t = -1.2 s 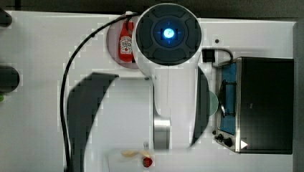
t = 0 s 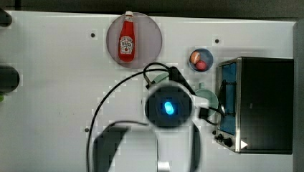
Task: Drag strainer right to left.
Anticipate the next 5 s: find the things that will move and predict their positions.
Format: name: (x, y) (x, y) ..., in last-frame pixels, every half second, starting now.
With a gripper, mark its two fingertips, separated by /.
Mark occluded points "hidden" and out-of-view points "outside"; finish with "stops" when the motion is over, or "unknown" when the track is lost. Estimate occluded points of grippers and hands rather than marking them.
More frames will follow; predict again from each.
green oval strainer: (166, 103) (163, 103) (161, 104) (159, 104) (142, 104) (125, 104) (112, 105) (98, 105) (85, 105) (73, 104) (65, 103)
robot gripper: (173, 99)/(156, 105) (166, 100)/(152, 104) (159, 102)/(149, 104) (151, 103)/(145, 104) (134, 103)/(129, 104) (117, 103)/(112, 104) (103, 103)/(98, 105) (89, 104)/(84, 105) (77, 103)/(72, 105) (65, 102)/(60, 103) (59, 101)/(53, 103)

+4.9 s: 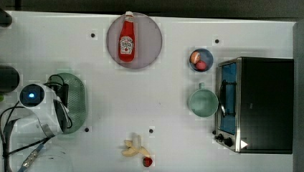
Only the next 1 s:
robot gripper: (59, 101)/(54, 103) (60, 100)/(51, 103) (73, 92)/(55, 99)

